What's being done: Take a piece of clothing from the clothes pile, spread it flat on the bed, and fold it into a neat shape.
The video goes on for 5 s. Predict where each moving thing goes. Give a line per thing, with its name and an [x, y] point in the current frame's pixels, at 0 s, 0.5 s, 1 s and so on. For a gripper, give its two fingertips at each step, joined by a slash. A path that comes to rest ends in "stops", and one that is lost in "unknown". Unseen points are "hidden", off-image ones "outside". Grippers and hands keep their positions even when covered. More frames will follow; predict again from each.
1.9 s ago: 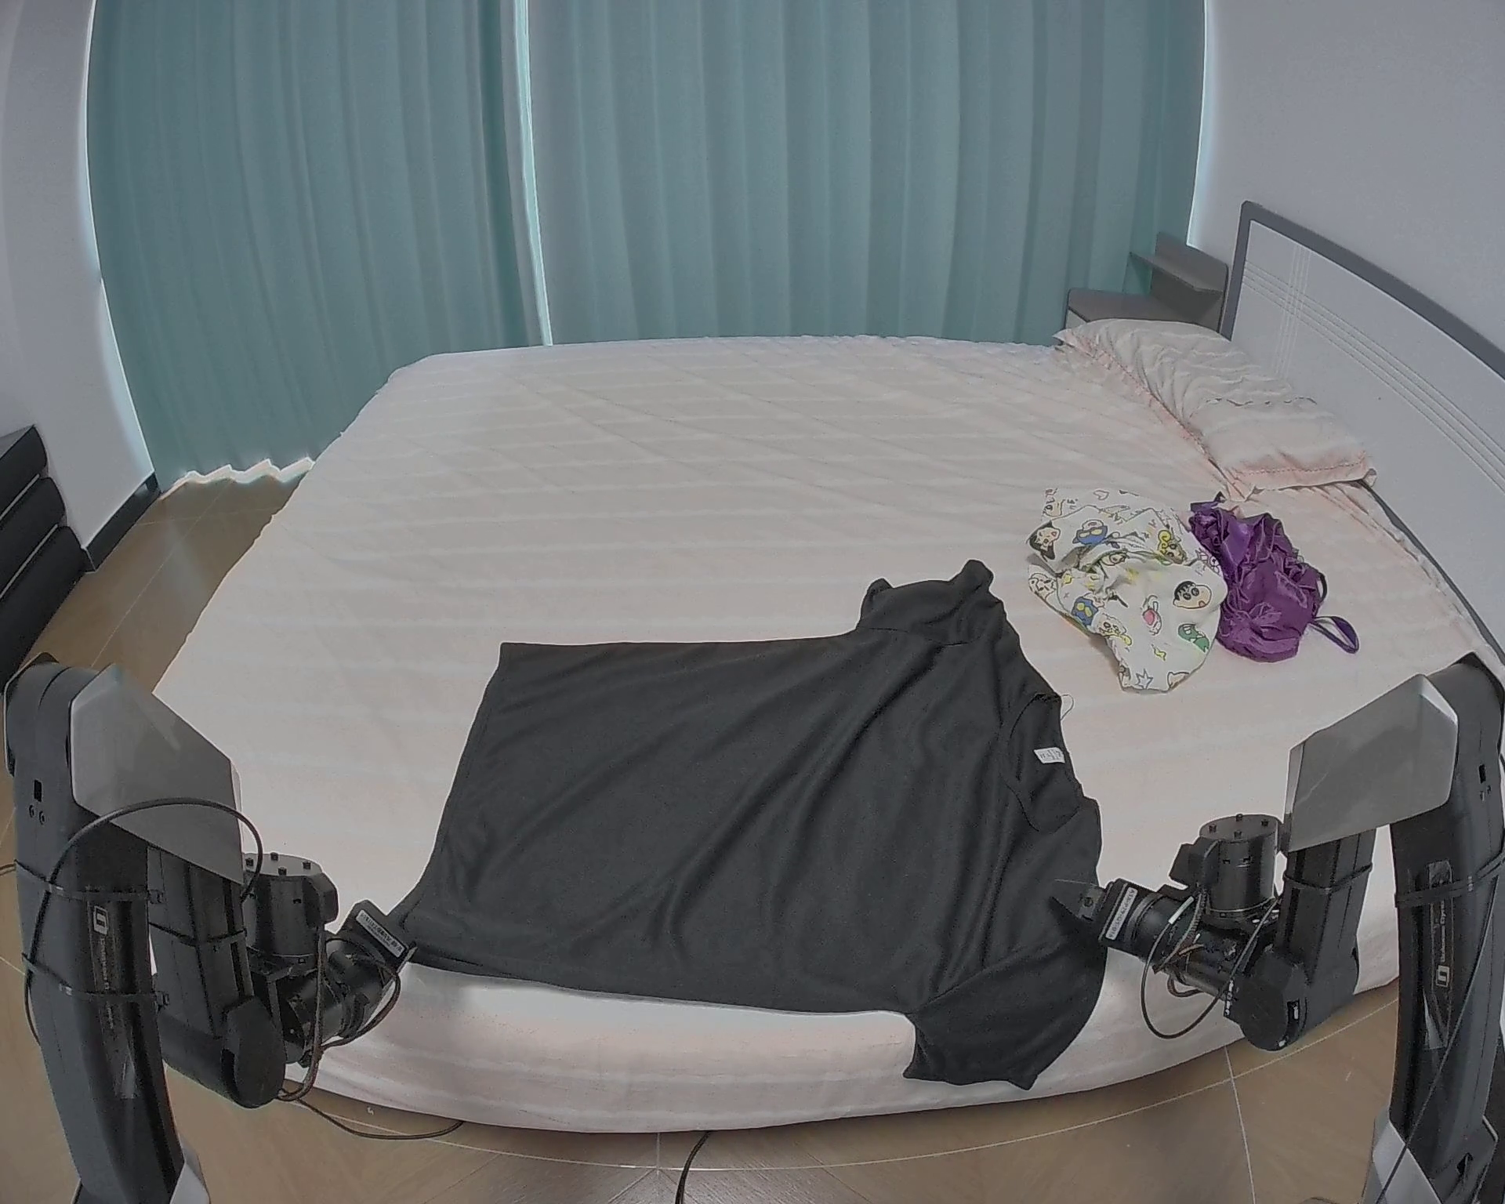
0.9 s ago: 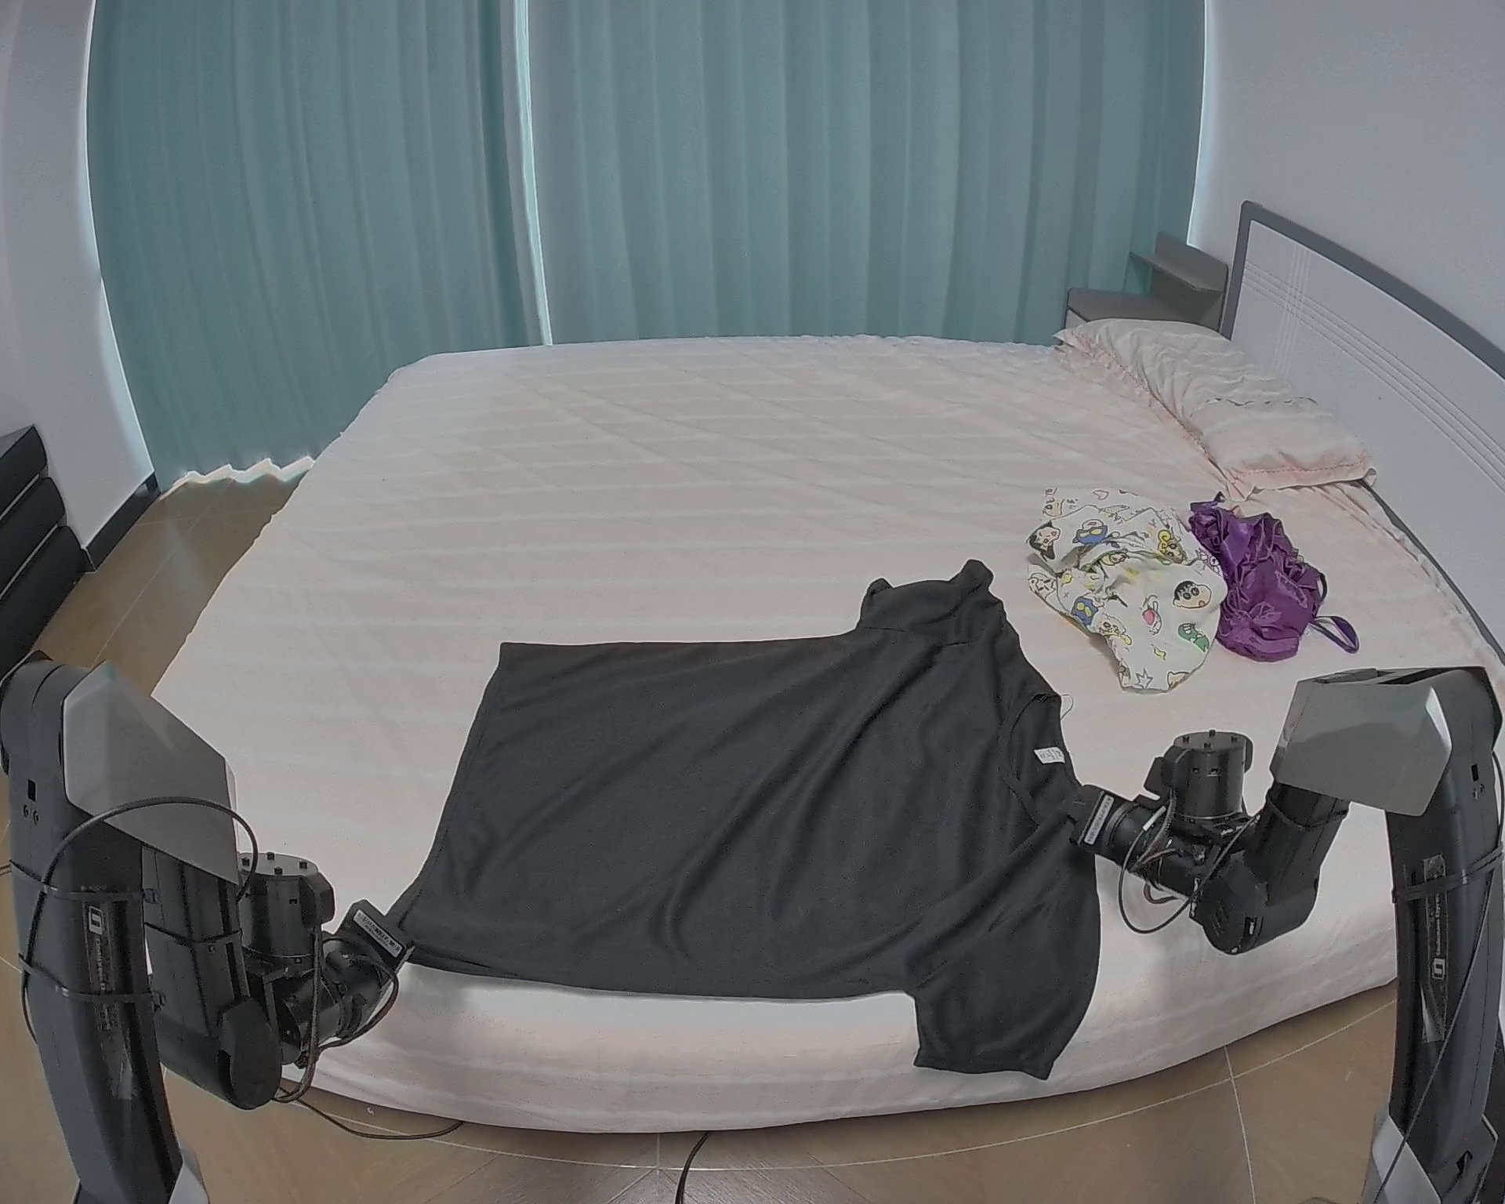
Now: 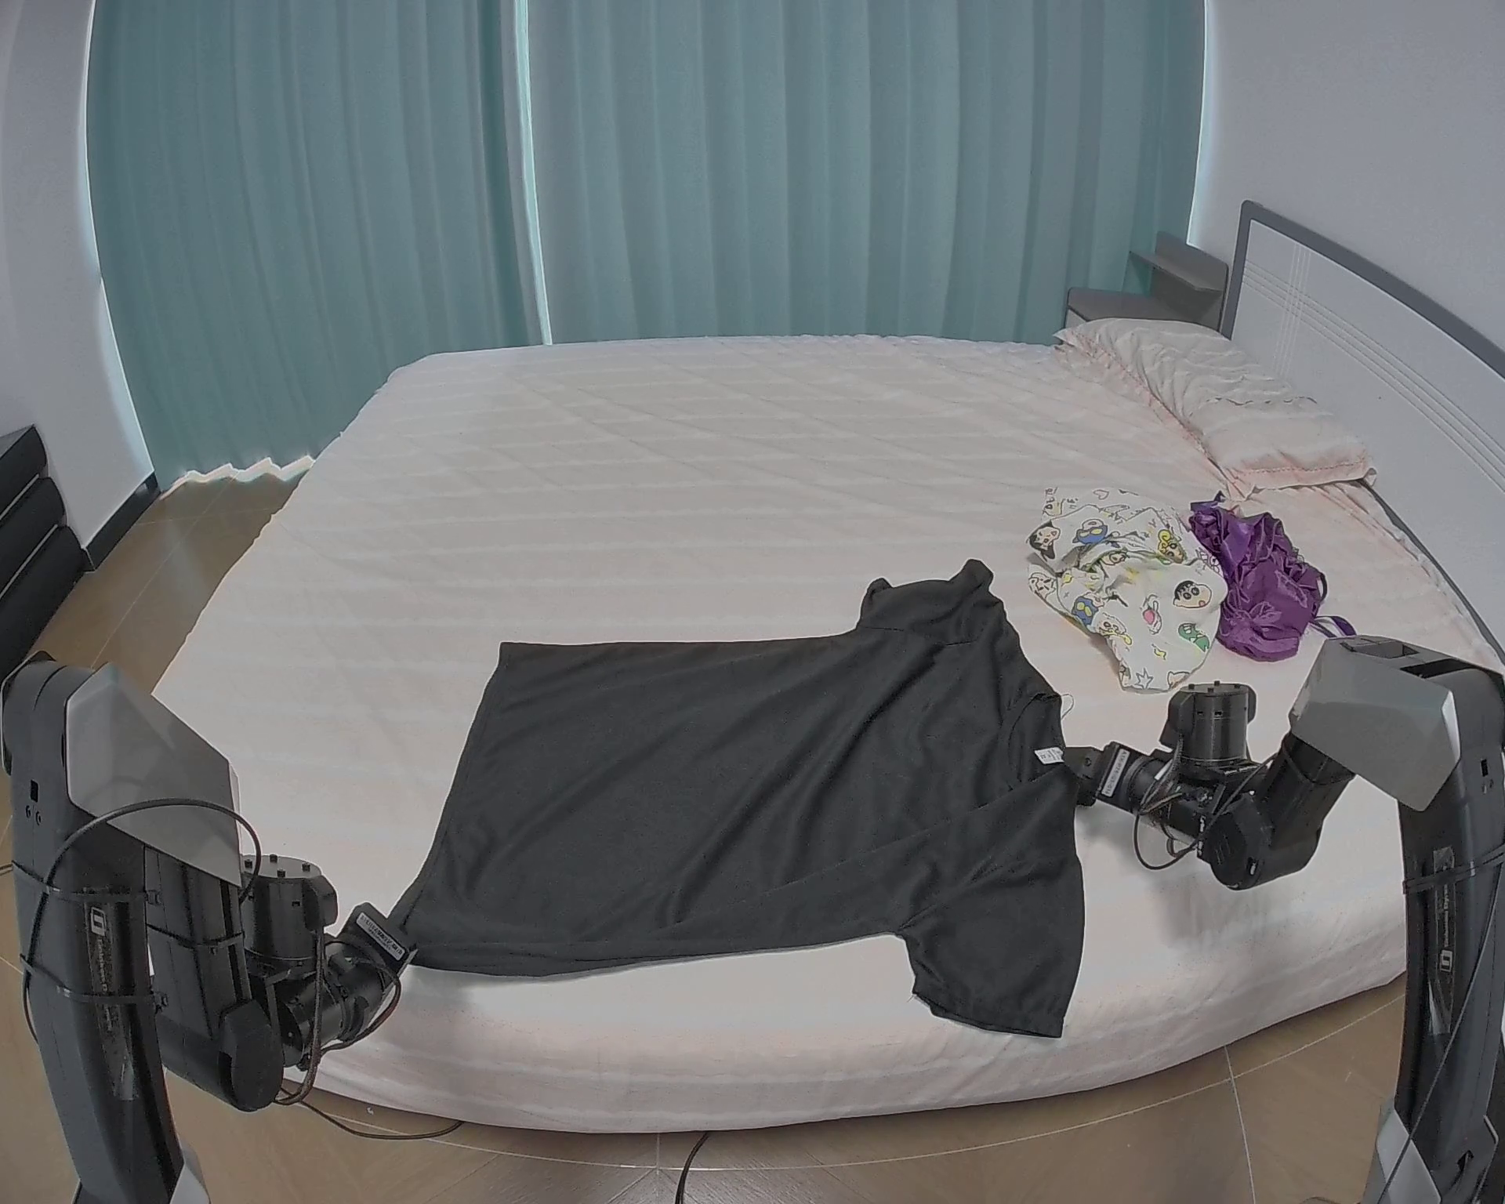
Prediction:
black T-shirt: [776, 797] [776, 797] [776, 797] [776, 797] [778, 805] [781, 823] [781, 842] [781, 861] [782, 874] stops
robot's left gripper: [401, 948]/[404, 943] [401, 948]/[404, 943] [401, 948]/[404, 943] [401, 947]/[404, 942] [401, 948]/[404, 943] [407, 972]/[410, 968] [401, 1001]/[406, 998] [404, 1043]/[409, 1040] [402, 1086]/[407, 1084] [392, 1111]/[398, 1109] [391, 1018]/[396, 1015]
robot's right gripper: [1067, 753]/[1137, 782] [1053, 890]/[1127, 922] [1009, 988]/[1090, 1005] [999, 985]/[1073, 1000] [1066, 1015]/[1070, 1015] [1127, 1036]/[1131, 1036] [1166, 1083]/[1171, 1083] [1168, 1090]/[1173, 1090] [1193, 1105]/[1198, 1105] [1209, 1113]/[1215, 1112] [1198, 1006]/[1203, 1006]

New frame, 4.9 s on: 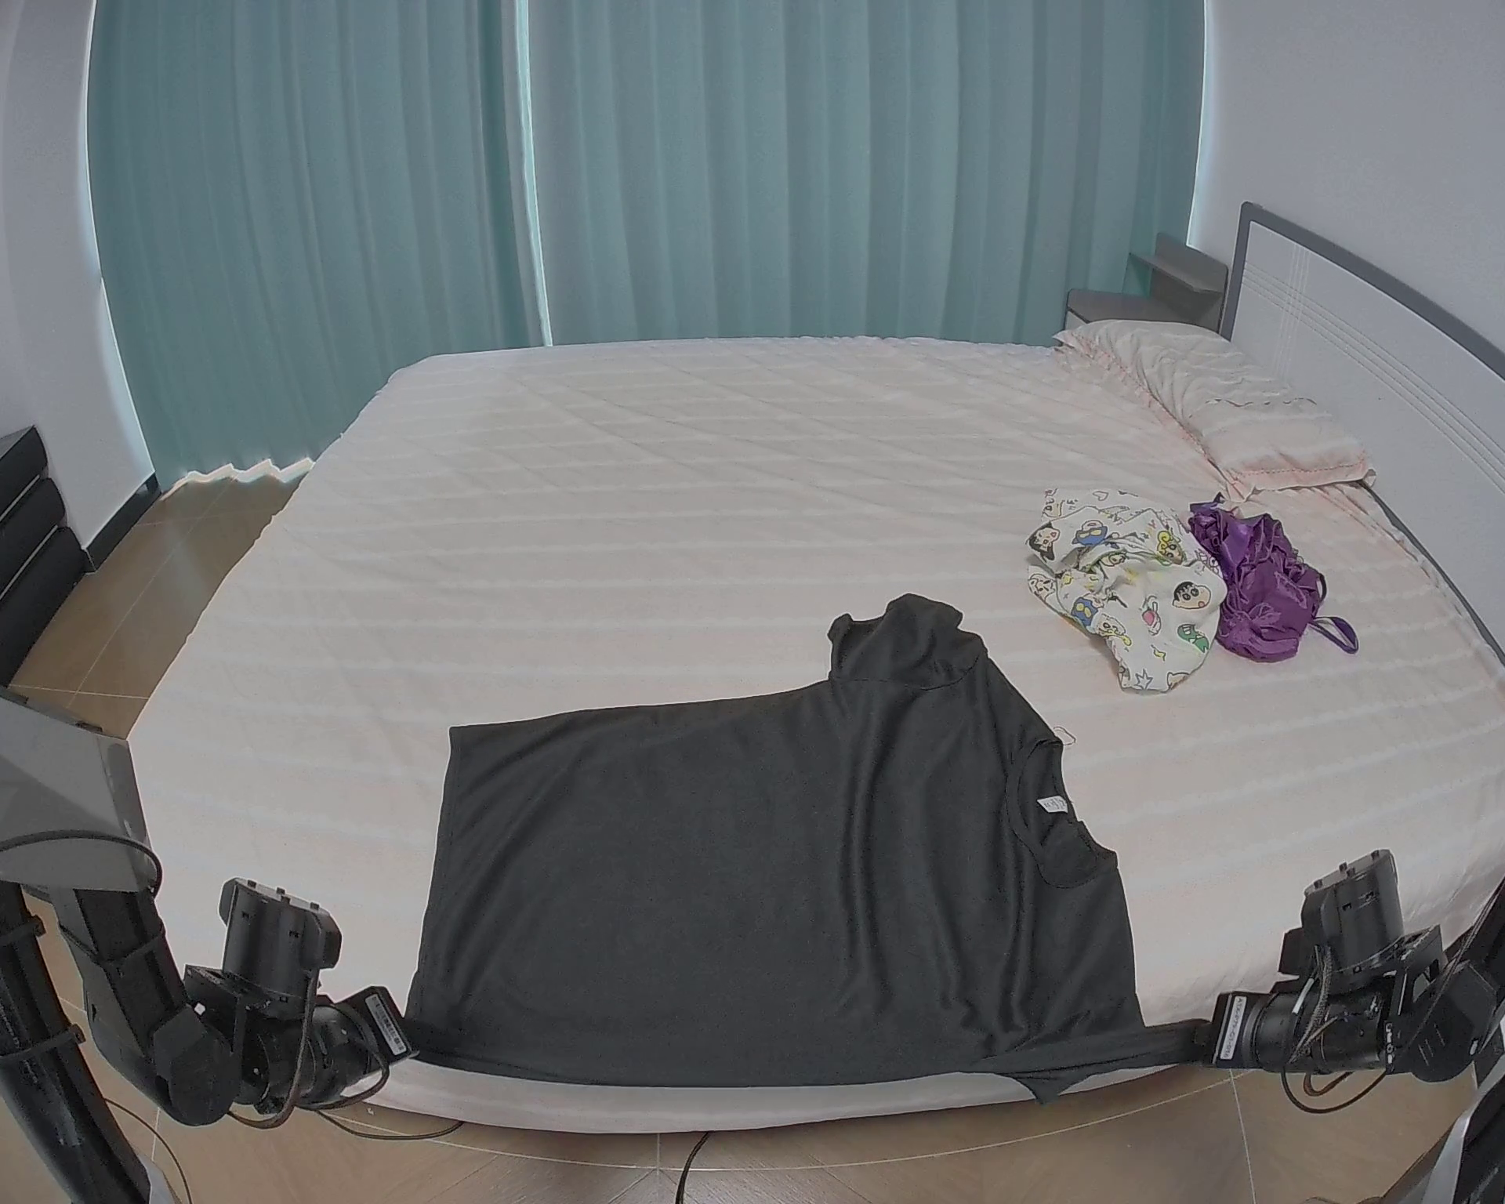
black T-shirt: [788, 880] [788, 847] [783, 837] stops
robot's left gripper: [390, 1040]/[395, 1037] [395, 942]/[401, 938] [401, 903]/[406, 899] [420, 878]/[424, 874] [426, 874]/[430, 870] [424, 881]/[441, 867] [391, 916]/[460, 852] [403, 940]/[453, 853] stops
robot's right gripper: [1202, 1033]/[1207, 1033] [1177, 914]/[1182, 915] [1148, 839]/[1153, 841] [1121, 786]/[1126, 788] [1123, 785]/[1127, 786] [1100, 783]/[1109, 788] [1059, 748]/[1123, 816] [1035, 744]/[1087, 823] [1017, 745]/[1071, 818] [1048, 785]/[1052, 789] [1054, 757]/[1058, 761]

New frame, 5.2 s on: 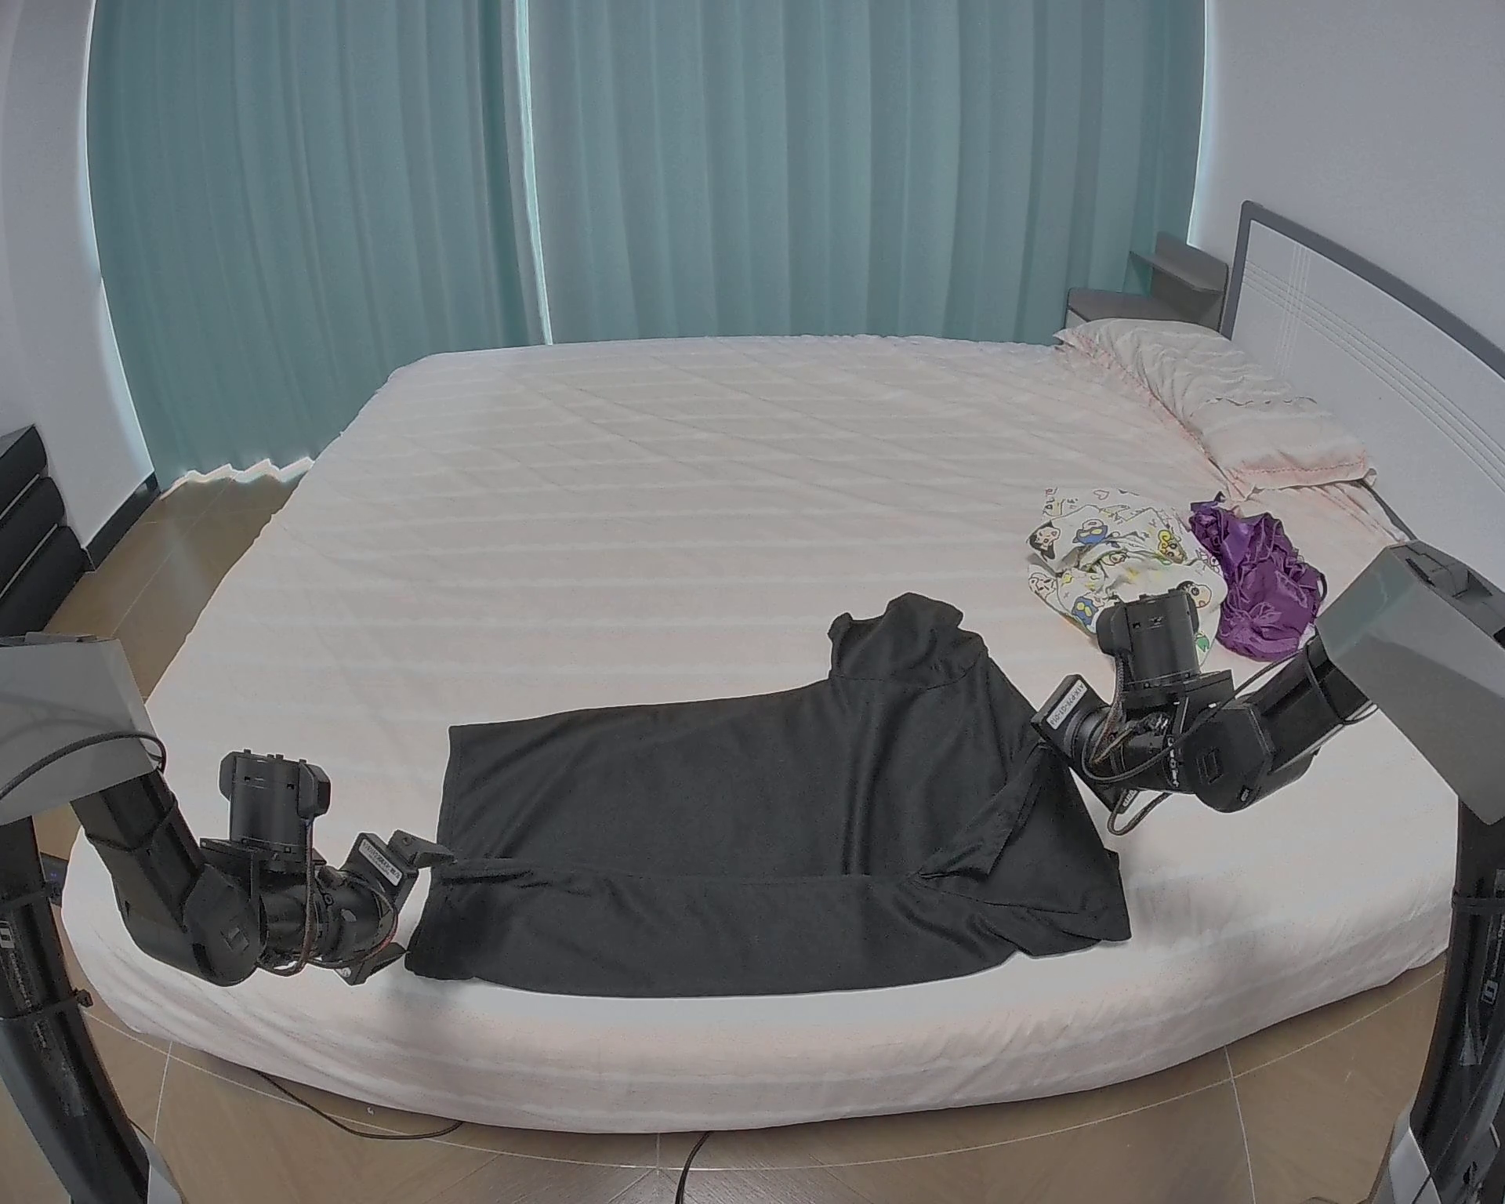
black T-shirt: [781, 832] [781, 832] [781, 832] [781, 832] [781, 832] [781, 832] [782, 867] [785, 904] stops
robot's left gripper: [401, 947]/[447, 858] [401, 947]/[447, 858] [401, 947]/[448, 858] [401, 947]/[447, 858] [397, 914]/[439, 825] [394, 912]/[431, 820] [397, 913]/[433, 822] [386, 926]/[443, 853] [398, 967]/[475, 926] [433, 956]/[460, 945] [431, 943]/[436, 941]
robot's right gripper: [1047, 740]/[1051, 744] [1070, 777]/[1074, 780] [1064, 838]/[1129, 882] [1038, 844]/[1125, 899] [1040, 836]/[1115, 900] [1082, 814]/[1140, 889] [1091, 805]/[1148, 883] [1082, 821]/[1141, 896] [1069, 847]/[1134, 916] [1068, 857]/[1134, 924] [1053, 875]/[1128, 913]

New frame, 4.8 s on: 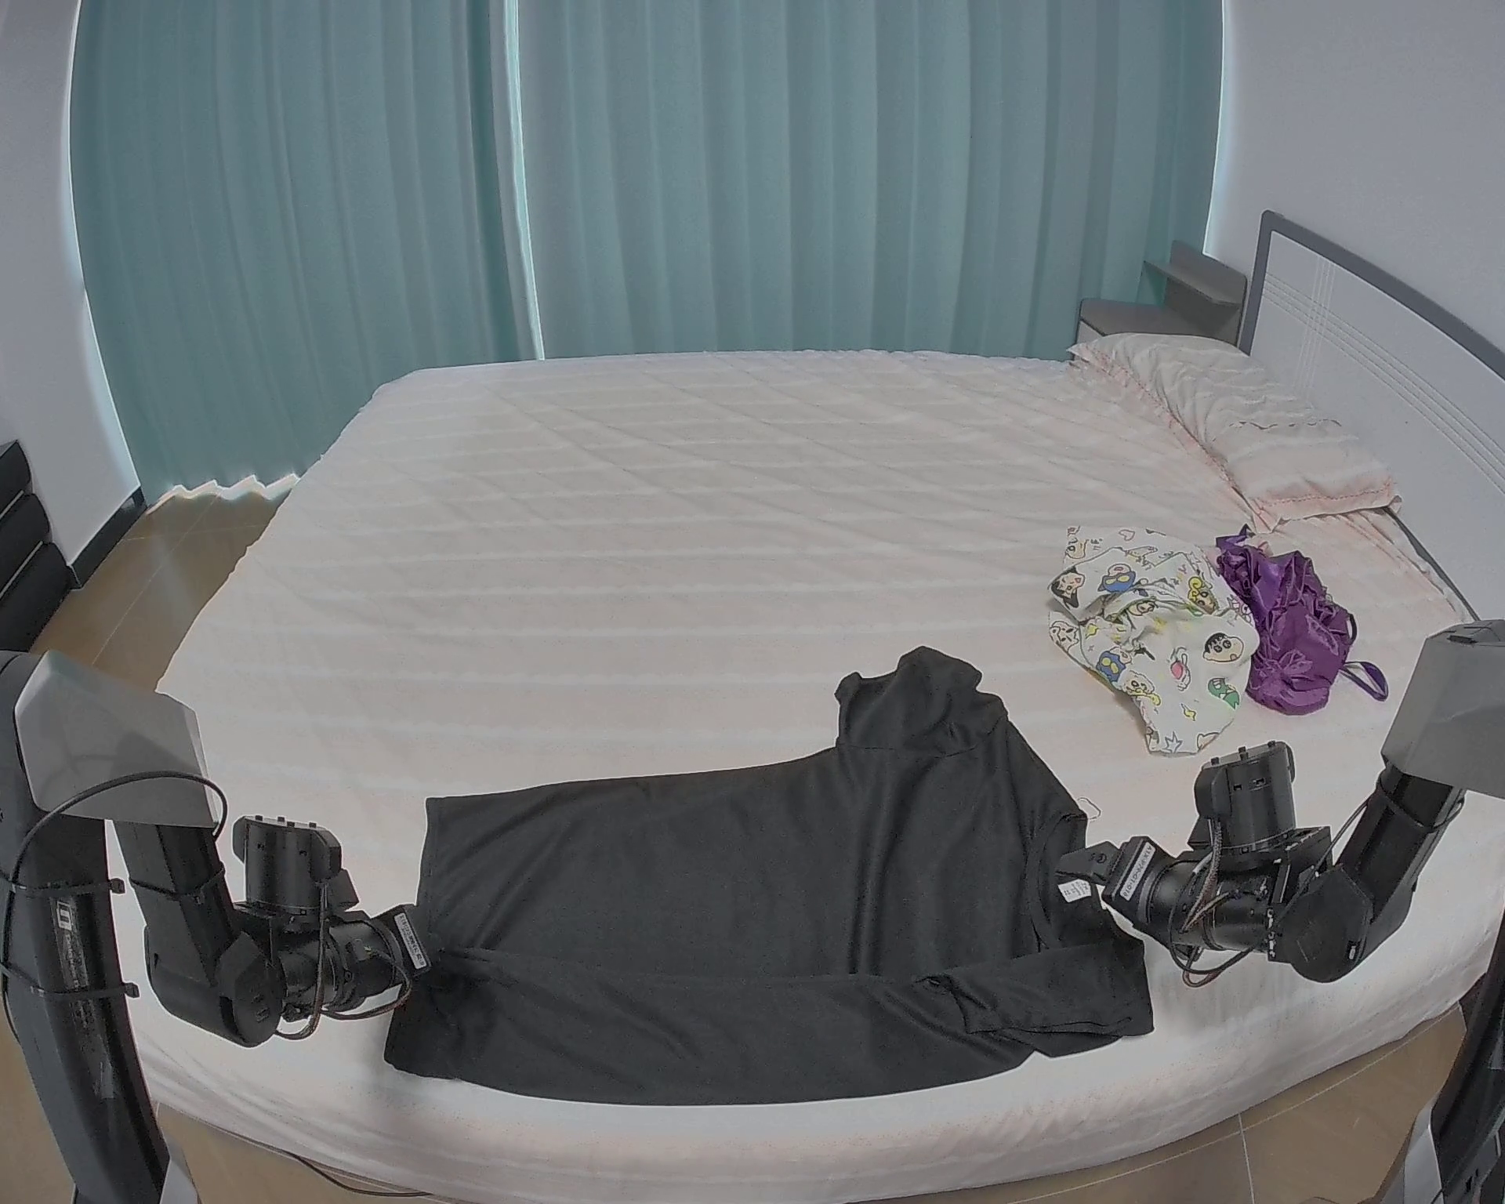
robot's right gripper: [1064, 863]/[1136, 919] [1044, 878]/[1116, 908] [1037, 903]/[1109, 924] [1072, 910]/[1076, 911] [1111, 894]/[1115, 896] [1104, 900]/[1134, 910] [1067, 869]/[1133, 888] [1033, 913]/[1100, 911] [1045, 895]/[1110, 889] [1026, 937]/[1091, 930] [1066, 936]/[1080, 935]

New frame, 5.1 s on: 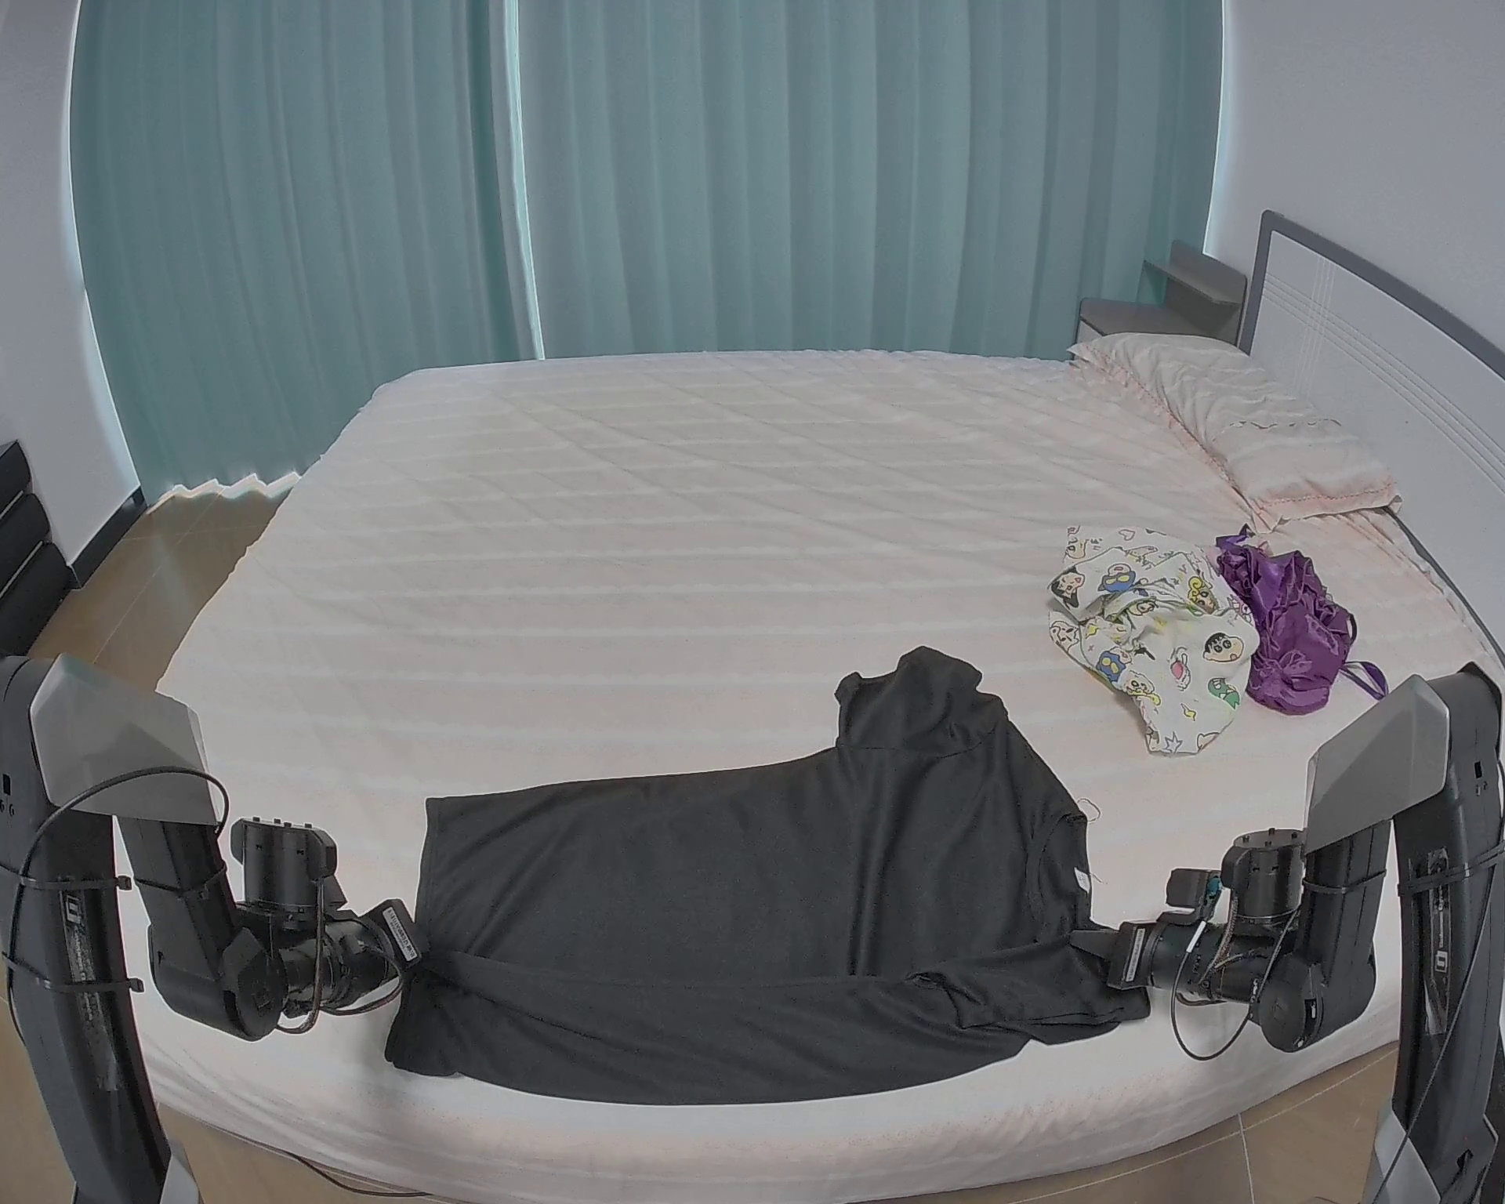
robot's left gripper: [417, 944]/[421, 941] [409, 944]/[415, 941] [414, 947]/[419, 944] [384, 964]/[454, 924] [402, 949]/[457, 888] [395, 941]/[445, 876] stops
robot's right gripper: [1076, 933]/[1080, 933] [1098, 903]/[1101, 903] [1096, 892]/[1100, 892] [1068, 893]/[1117, 897] [1118, 828]/[1170, 874] [1079, 897]/[1134, 958] [1012, 943]/[1073, 1002] [1002, 932]/[1059, 995] [1042, 974]/[1045, 977] [1055, 933]/[1058, 936] [1067, 896]/[1070, 899]

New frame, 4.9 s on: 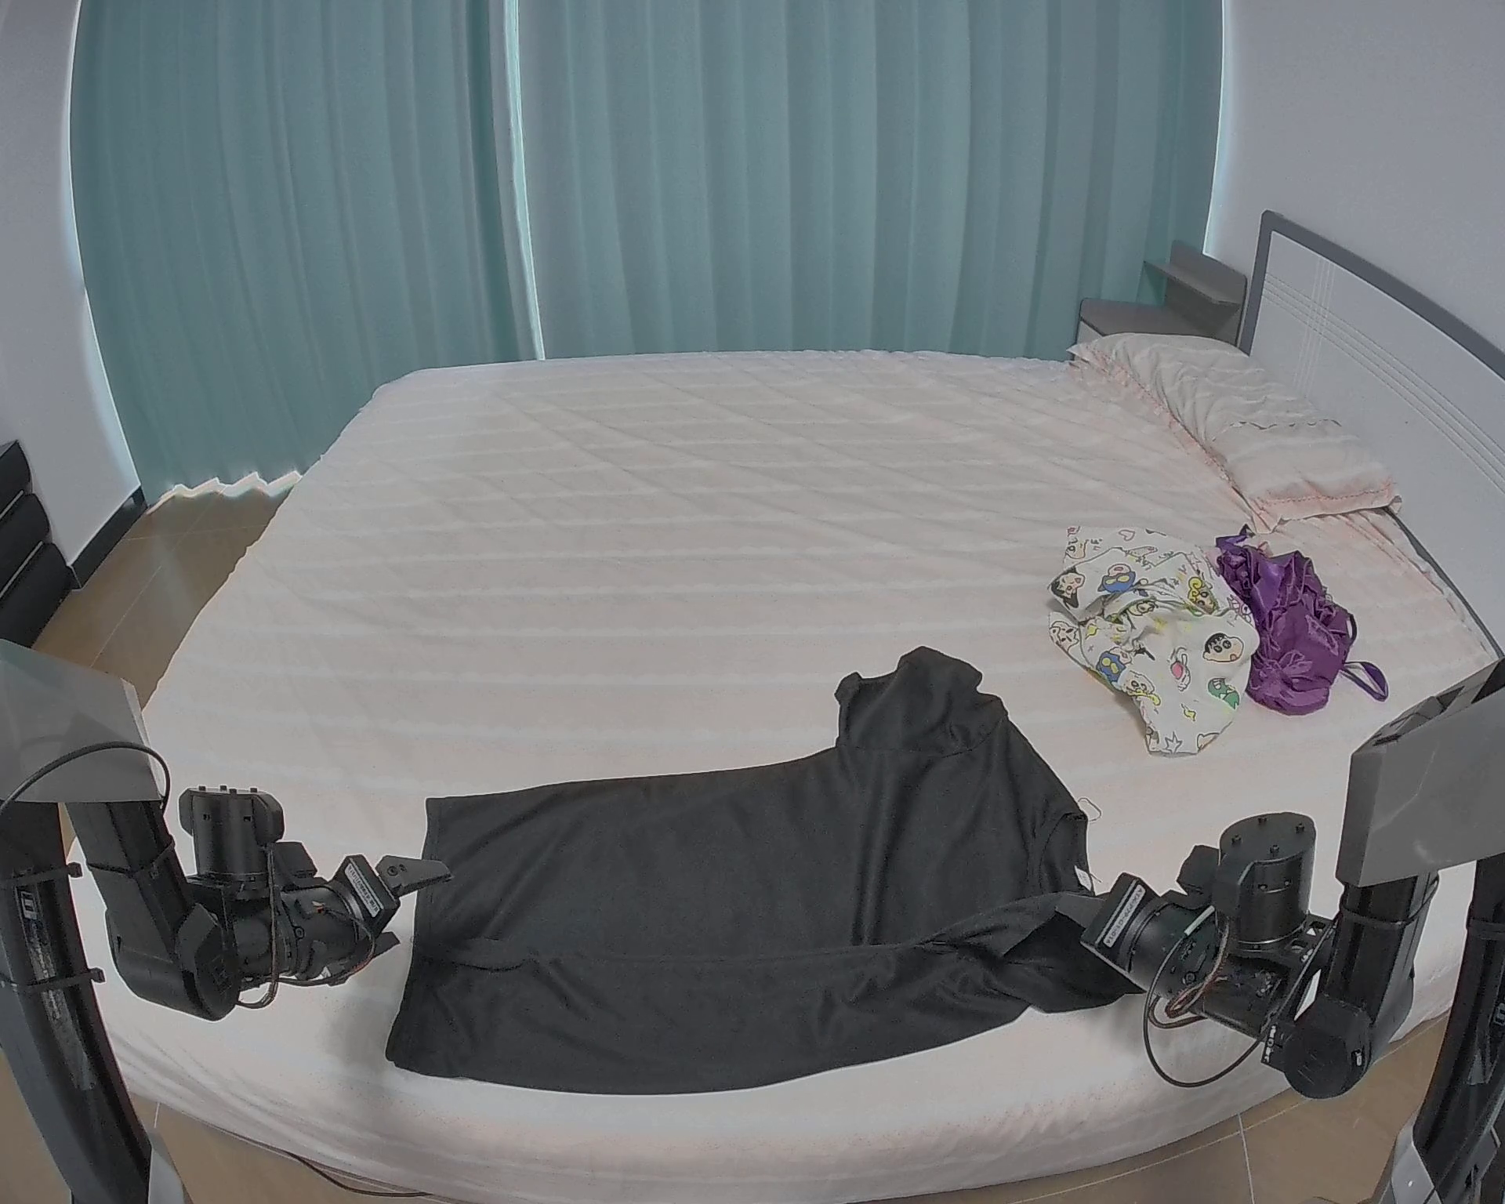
black T-shirt: [781, 898] [781, 901] [781, 901] [781, 901] [781, 901] [781, 901] [781, 901] [782, 907] [786, 938] [784, 965] [767, 970]
robot's right gripper: [1064, 900]/[1068, 903] [1076, 927]/[1081, 929] [1037, 980]/[1113, 1009] [1059, 888]/[1124, 930] [1044, 875]/[1108, 914] [1076, 885]/[1094, 896] [1087, 870]/[1108, 884] [1095, 821]/[1148, 874] [1099, 829]/[1149, 886] stops

